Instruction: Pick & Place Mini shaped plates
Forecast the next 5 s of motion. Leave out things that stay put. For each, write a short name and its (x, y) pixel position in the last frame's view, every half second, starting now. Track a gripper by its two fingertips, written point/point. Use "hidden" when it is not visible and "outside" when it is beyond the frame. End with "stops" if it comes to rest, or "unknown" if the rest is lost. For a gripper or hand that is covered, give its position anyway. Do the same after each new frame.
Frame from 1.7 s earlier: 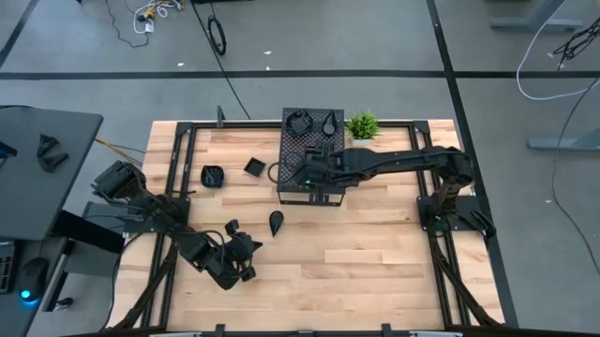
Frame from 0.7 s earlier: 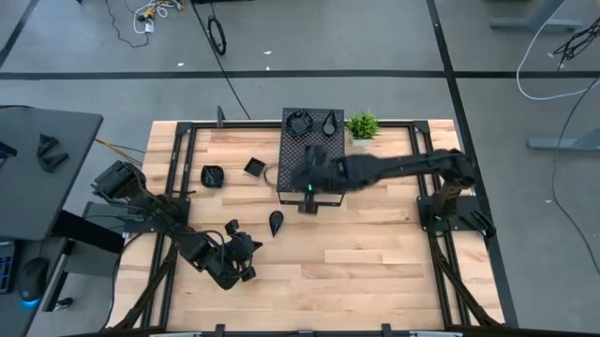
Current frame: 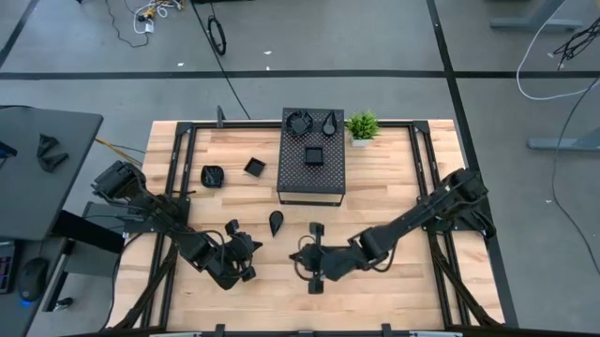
black shell-shaped mini plate: (212, 176) (212, 176) (212, 176) (212, 176) (212, 176) (212, 176) (212, 176) (212, 176) hidden hidden (286, 145)
robot's left gripper: (262, 244)/(263, 245) (265, 242)/(265, 243) (252, 216)/(252, 217) (223, 184)/(231, 192) (215, 172)/(223, 176) (222, 175)/(229, 179) (221, 176)/(226, 178) (224, 178)/(225, 179) (224, 188)/(225, 188) (255, 174)/(255, 174) (296, 141)/(296, 141)
robot's right gripper: (289, 256)/(289, 255) (302, 252)/(302, 252) (303, 245)/(303, 245) (303, 240)/(303, 240) stops

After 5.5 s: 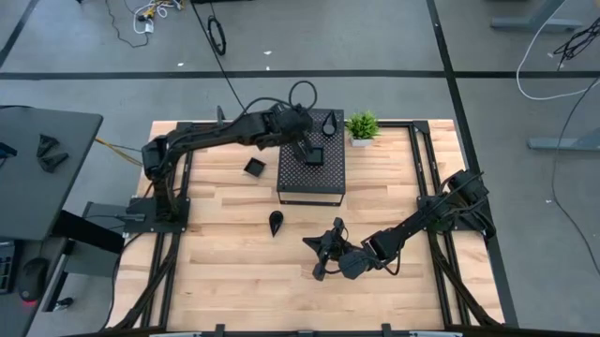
black square mini plate: (255, 168) (255, 168) (255, 168) (255, 168) (255, 168) (255, 168) (255, 168) (255, 168) (254, 171) (259, 219) (266, 267)
robot's left gripper: (299, 130)/(300, 130) (298, 127)/(299, 127) (300, 128)/(301, 128) (297, 127)/(300, 132) (266, 134)/(268, 141) (242, 172)/(243, 177) (249, 174)/(249, 181) (251, 171)/(250, 178) (252, 174)/(252, 175) (249, 209)/(249, 209) (257, 274)/(256, 274)
robot's right gripper: (303, 240)/(303, 240) (303, 240)/(303, 240) (303, 240)/(303, 240) (303, 240)/(303, 240) (303, 242)/(303, 241) (311, 257)/(311, 257) (305, 239)/(305, 239) (300, 238)/(300, 238) (300, 238)/(301, 238) (295, 268)/(295, 268) (284, 284)/(284, 281)

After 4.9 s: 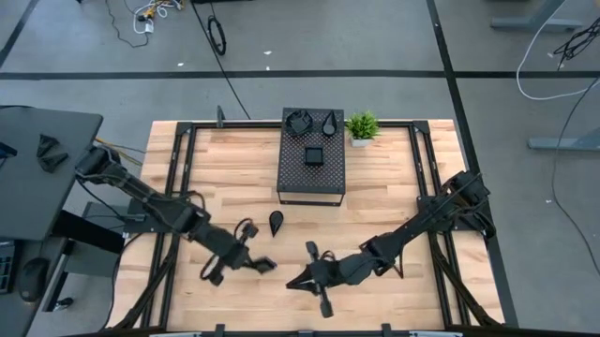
black square mini plate: (265, 265) (269, 273) (272, 271) (274, 270) (281, 272) (290, 278) hidden (310, 157) stops
robot's left gripper: (255, 267)/(255, 267) (260, 276)/(259, 276) (262, 274)/(261, 274) (266, 269)/(265, 270) (266, 269)/(265, 271) (261, 253)/(259, 259) (265, 247)/(264, 252) stops
robot's right gripper: (286, 287)/(286, 285) (279, 280)/(277, 267) (275, 280)/(274, 270) (273, 280)/(272, 275) (276, 281)/(276, 281) (294, 273)/(293, 273) (300, 170)/(300, 170) (311, 159)/(311, 159) (310, 159)/(310, 155) (311, 165)/(312, 160) (318, 172)/(318, 172)

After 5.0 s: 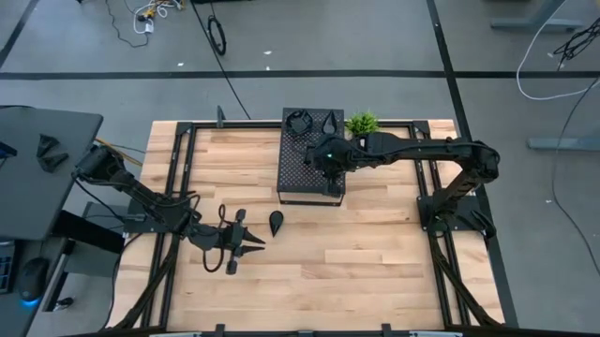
black teardrop mini plate: (276, 222) (276, 222) (276, 222) (276, 222) (276, 222) (276, 222) (276, 222) (277, 232) (280, 249) stops
robot's left gripper: (265, 244)/(264, 249) (265, 244)/(264, 249) (265, 244)/(264, 249) (265, 244)/(264, 249) (263, 245)/(262, 250) (255, 219)/(256, 222) (269, 214)/(269, 215) (274, 222)/(274, 222) (268, 257)/(268, 257) (277, 263)/(277, 263) (303, 259)/(303, 259)
robot's right gripper: (318, 172)/(318, 172) (322, 165)/(323, 164) (319, 171)/(319, 171) (322, 164)/(322, 164) (301, 204)/(301, 204) (311, 257)/(311, 257) stops

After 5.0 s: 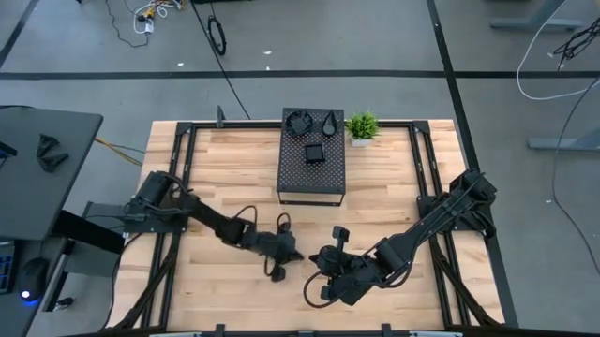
black teardrop mini plate: (283, 253) (282, 253) (282, 254) (283, 256) (285, 256) (287, 256) (291, 253) (290, 255) (292, 255) (295, 254) hidden
robot's left gripper: (303, 259)/(303, 259) (285, 242)/(285, 242) (272, 244)/(272, 244) (273, 266)/(273, 266) (270, 263)/(270, 263) (260, 256)/(260, 256) (264, 254)/(264, 254) stops
robot's right gripper: (310, 257)/(310, 257) (312, 264)/(312, 263) (311, 260)/(311, 260) (311, 261)/(311, 260) (309, 261)/(310, 260) (287, 253)/(293, 245) (288, 253)/(292, 247) (287, 254)/(290, 249) (290, 267)/(295, 260) (296, 265)/(301, 258) (306, 249)/(310, 242)

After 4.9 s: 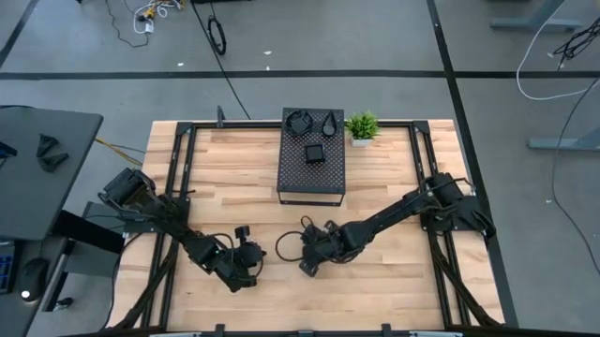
black teardrop mini plate: hidden (313, 251) (314, 252) (314, 251) (313, 246) (317, 203) (327, 138) (329, 125) stops
robot's right gripper: (306, 253)/(310, 246) (313, 245)/(317, 240) (314, 245)/(321, 238) (314, 243)/(319, 239) (311, 241)/(311, 241) (307, 214)/(308, 213) (327, 124)/(327, 124) (331, 118)/(332, 118) (331, 118)/(332, 118) (326, 115)/(331, 114) (329, 142)/(331, 141)

